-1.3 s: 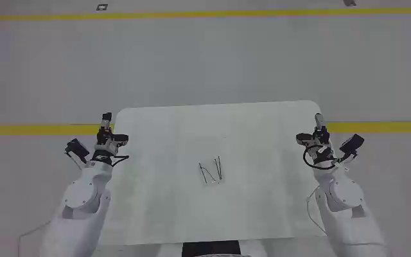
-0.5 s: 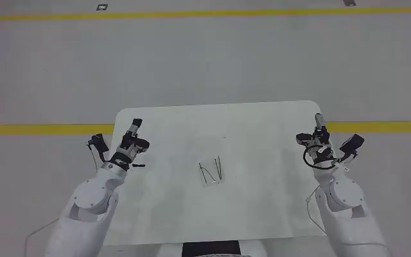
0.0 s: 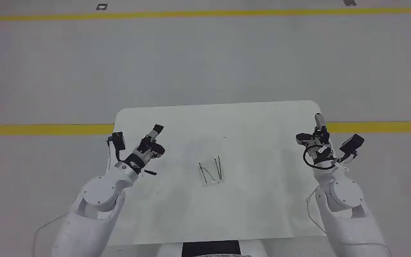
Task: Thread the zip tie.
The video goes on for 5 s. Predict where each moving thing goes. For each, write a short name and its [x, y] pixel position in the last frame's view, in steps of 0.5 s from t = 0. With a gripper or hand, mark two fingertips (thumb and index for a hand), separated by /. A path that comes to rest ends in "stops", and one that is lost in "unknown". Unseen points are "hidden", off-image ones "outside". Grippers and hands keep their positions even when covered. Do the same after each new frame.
robot's left gripper: [161, 147]/[160, 126] [165, 159]/[174, 138] [189, 168]/[206, 154] [190, 172]/[210, 161] [198, 169]/[222, 159] [199, 169]/[222, 159] [204, 164]/[229, 157] [209, 164]/[235, 156] [208, 166]/[235, 161] [212, 164]/[240, 160] [213, 166]/[242, 165]

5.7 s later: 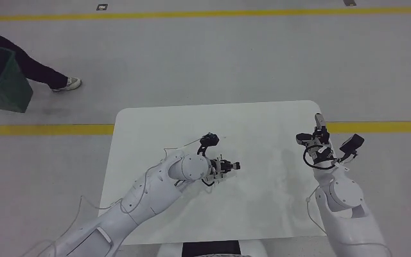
green plastic bin: [5, 78] [51, 57] [121, 46] [214, 35] [303, 26] [359, 23] [394, 24] hidden hidden hidden hidden
human hand: outside outside [107, 11]/[98, 15] [198, 3]/[188, 6] outside outside outside outside outside outside outside
robot's left gripper: [215, 166]/[241, 166] [217, 167]/[235, 166] [220, 167]/[229, 166] [223, 168]/[224, 168] [221, 170]/[224, 170] [219, 169]/[224, 169] [217, 170]/[224, 170] [216, 169]/[224, 169] [216, 168]/[225, 168] [218, 168]/[222, 168] [220, 168]/[221, 168]

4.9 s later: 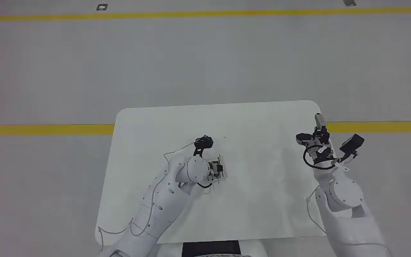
black zip tie: [221, 166] [220, 168] [217, 170] [212, 170] [214, 166] [215, 165] [215, 166] [216, 166] [211, 176] [213, 190] [207, 188]
robot's left gripper: [220, 168]/[220, 168] [220, 169]/[221, 169] [216, 172]/[217, 172] [212, 172]/[212, 172] [216, 168]/[216, 168] [218, 167]/[219, 167] [218, 167]/[219, 167] [218, 167]/[219, 167] [213, 178]/[213, 178] [215, 192]/[215, 192] [215, 194]/[215, 194]

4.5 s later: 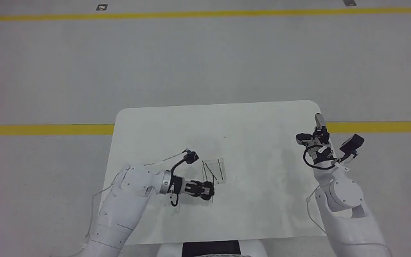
black zip tie: [213, 190] [207, 188] [202, 186] [196, 184] [193, 184] stops
robot's left gripper: [215, 192]/[215, 192] [215, 194]/[215, 194] [208, 188]/[208, 188] [198, 188]/[198, 188] [193, 186]/[193, 186] stops
robot's right gripper: [321, 112]/[302, 134] [321, 112]/[302, 134] [321, 112]/[302, 134] [321, 112]/[302, 134] [321, 112]/[302, 134] [294, 109]/[284, 131] [256, 118]/[256, 137] [246, 122]/[242, 145] [226, 133]/[220, 157] [227, 133]/[217, 157] [210, 143]/[202, 160]

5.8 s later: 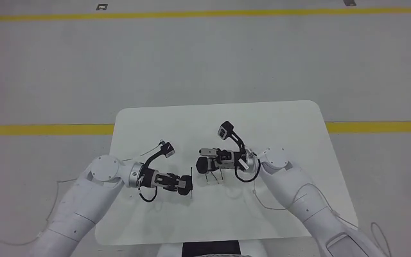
black zip tie: [191, 183] [191, 183] [191, 183] [191, 183] [191, 183] [191, 183] [194, 175] [202, 151] [204, 140] [204, 131] [205, 129]
robot's left gripper: [193, 186]/[193, 186] [193, 186]/[193, 186] [193, 186]/[193, 186] [193, 186]/[193, 186] [193, 186]/[193, 186] [193, 186]/[193, 186] [193, 187]/[193, 186] [185, 169]/[186, 167] [186, 167]/[189, 165] [190, 149]/[192, 141] [194, 150]/[196, 141]
robot's right gripper: [202, 151]/[197, 166] [194, 156]/[192, 165] [192, 161]/[191, 167] [189, 165]/[190, 169] [189, 167]/[189, 168] [190, 169]/[190, 169] [192, 162]/[192, 162] [207, 136]/[206, 136] [208, 129]/[208, 129] [213, 119]/[213, 120] [213, 120]/[213, 120]

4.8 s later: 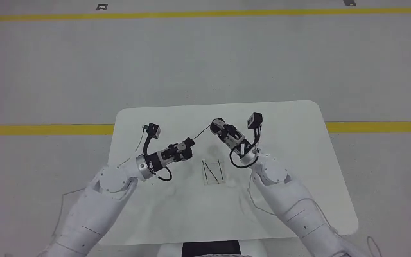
black zip tie: [205, 129] [206, 128] [203, 131] [200, 134] [196, 137] [198, 137] [198, 137] hidden hidden hidden hidden
robot's left gripper: [190, 149]/[192, 141] [194, 145]/[194, 134] [194, 145]/[195, 134] [195, 142]/[196, 131] [197, 143]/[198, 133] [197, 142]/[199, 132] [201, 137]/[202, 134] stops
robot's right gripper: [213, 119]/[213, 119] [215, 118]/[215, 118] [212, 121]/[212, 122] [207, 127]/[207, 127] [205, 128]/[205, 128] [208, 127]/[208, 128] [207, 129]/[207, 129] [205, 131]/[205, 131] stops

